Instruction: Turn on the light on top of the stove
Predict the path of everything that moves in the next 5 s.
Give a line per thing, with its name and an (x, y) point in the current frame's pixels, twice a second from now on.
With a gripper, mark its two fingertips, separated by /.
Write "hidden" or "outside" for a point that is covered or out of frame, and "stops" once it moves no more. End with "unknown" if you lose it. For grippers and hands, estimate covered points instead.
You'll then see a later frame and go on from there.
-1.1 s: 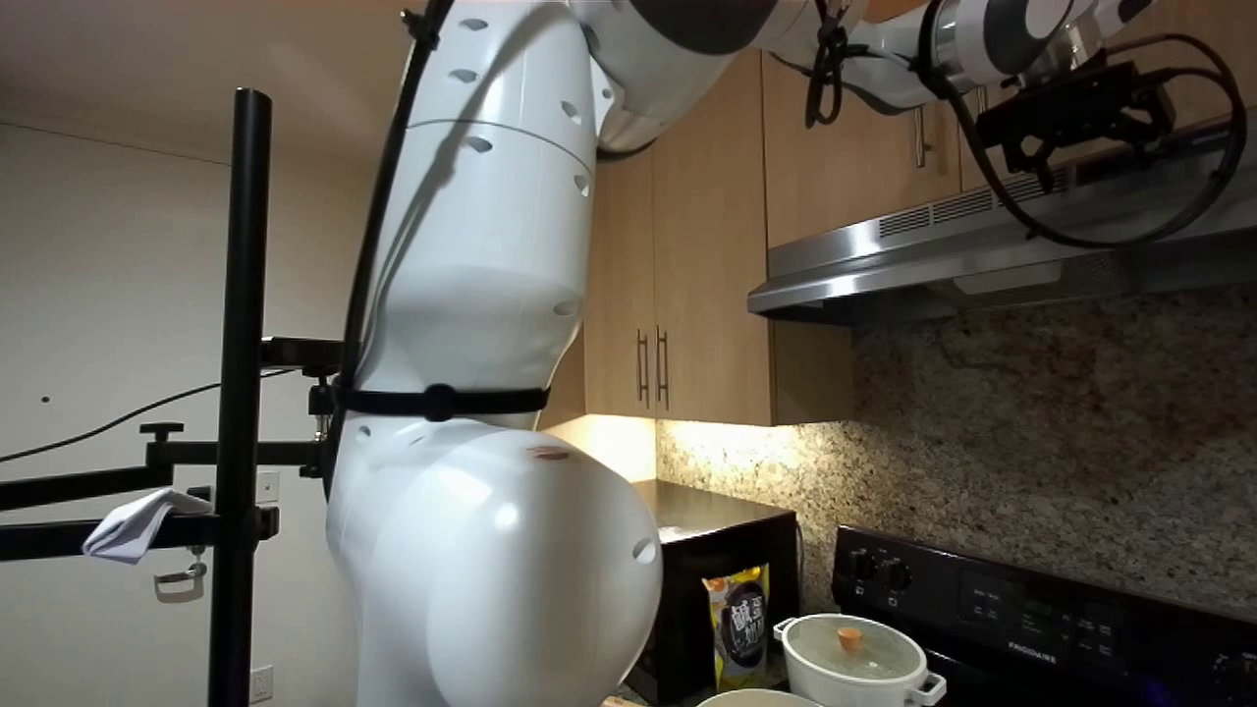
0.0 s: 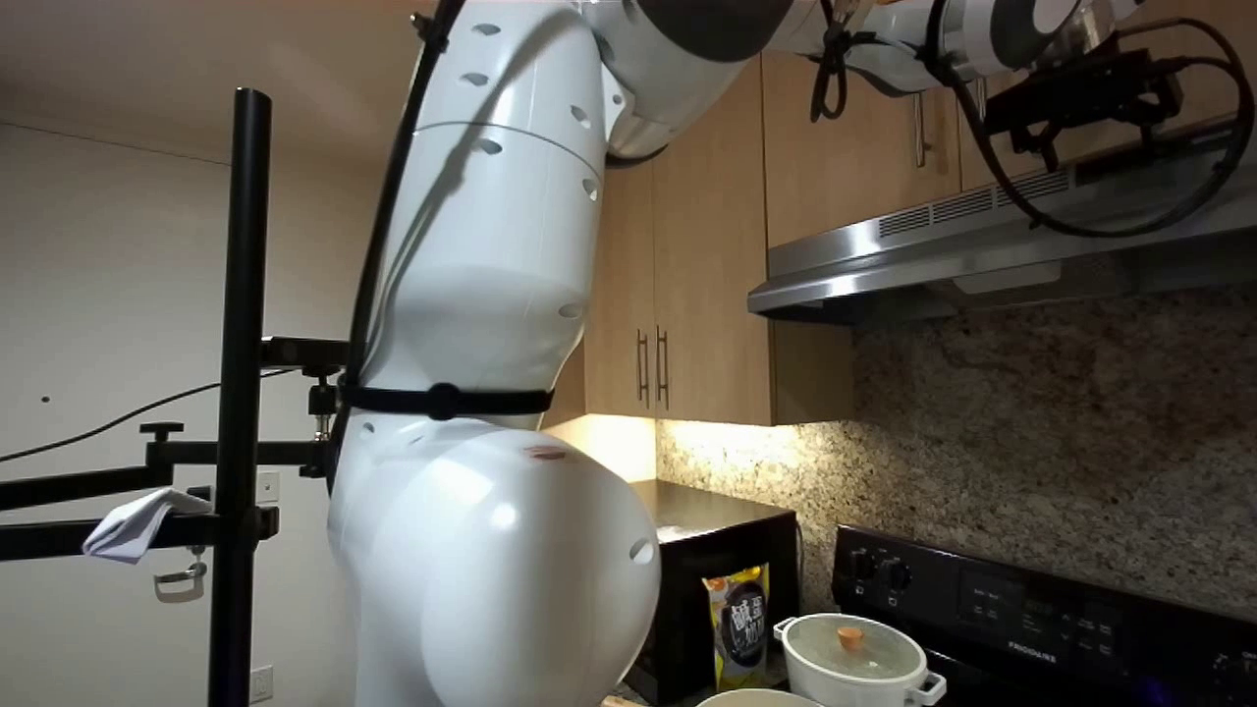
gripper: (1148, 148)/(1059, 167) (1151, 153)/(1062, 171) (1156, 154)/(1066, 171) (1146, 164)/(1058, 179) (1116, 191)/(1033, 200) (1121, 181)/(1037, 194) (1133, 161)/(1045, 180) (1151, 150)/(1059, 176) (1155, 160)/(1058, 183) (1140, 166)/(1043, 187) (1088, 213)/(996, 226)

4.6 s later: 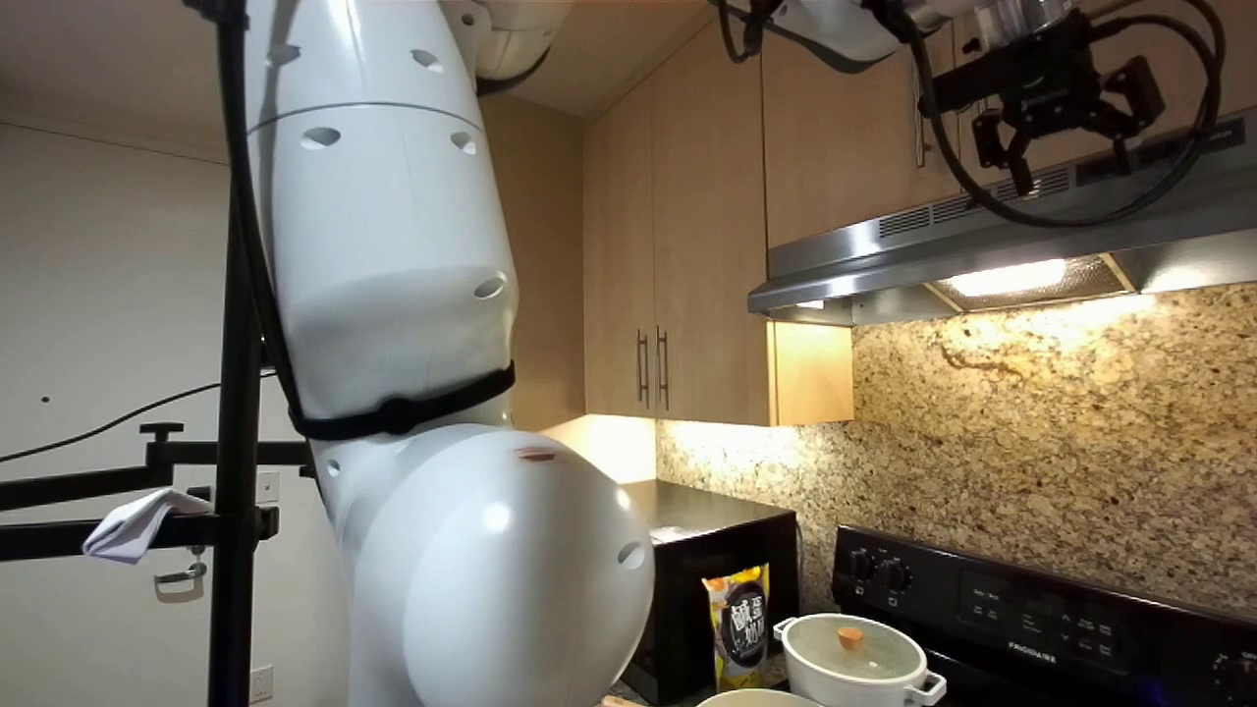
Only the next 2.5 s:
gripper: (1129, 172)/(1034, 191) (1085, 226)/(993, 237) (1085, 293)/(987, 296) (1100, 345)/(990, 344) (1105, 395)/(993, 393) (1068, 395)/(966, 397)

